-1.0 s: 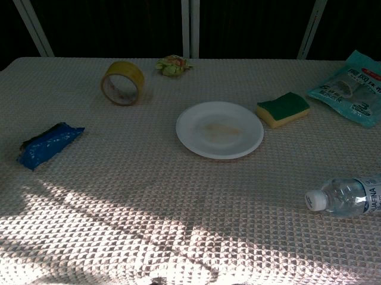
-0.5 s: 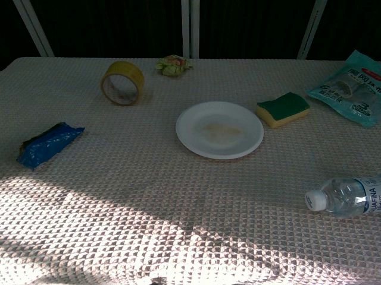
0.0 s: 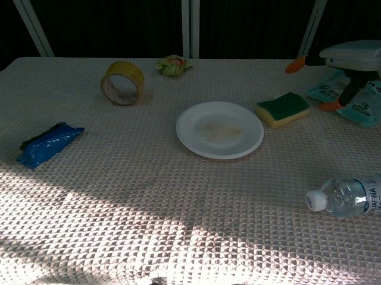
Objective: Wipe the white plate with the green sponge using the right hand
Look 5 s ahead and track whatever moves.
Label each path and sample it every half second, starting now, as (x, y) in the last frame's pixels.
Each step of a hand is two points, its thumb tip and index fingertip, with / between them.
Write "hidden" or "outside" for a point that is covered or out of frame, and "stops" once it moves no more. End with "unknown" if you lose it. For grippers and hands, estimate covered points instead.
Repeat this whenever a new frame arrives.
green and yellow sponge: (283, 110) (283, 110) (283, 110) (270, 94) (220, 116) (232, 106) (231, 107) (221, 108) (221, 103) (230, 116) (232, 113)
white plate: (220, 130) (220, 130) (220, 130) (220, 130) (220, 130) (230, 121) (224, 124) (215, 128) stops
right robot hand: (320, 107)/(287, 71) (300, 119)/(275, 97) (293, 113)/(277, 101) (281, 96)/(263, 86) (229, 117)/(212, 107) (240, 107)/(225, 98) (239, 109)/(224, 100) (230, 109)/(214, 101) (230, 103)/(215, 97) (239, 115)/(223, 110) (241, 110)/(224, 106)

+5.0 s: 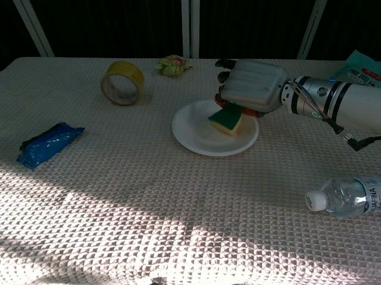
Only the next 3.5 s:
green and yellow sponge: (232, 113) (229, 109) (227, 115) (212, 113) (208, 107) (212, 101) (263, 104) (278, 111)
right robot hand: (241, 110)/(224, 106) (240, 107)/(222, 102) (238, 113)/(220, 110) (224, 111)/(204, 108) (219, 106)/(200, 101) (222, 101)/(204, 96) (271, 109)/(254, 100) (295, 115)/(260, 85)

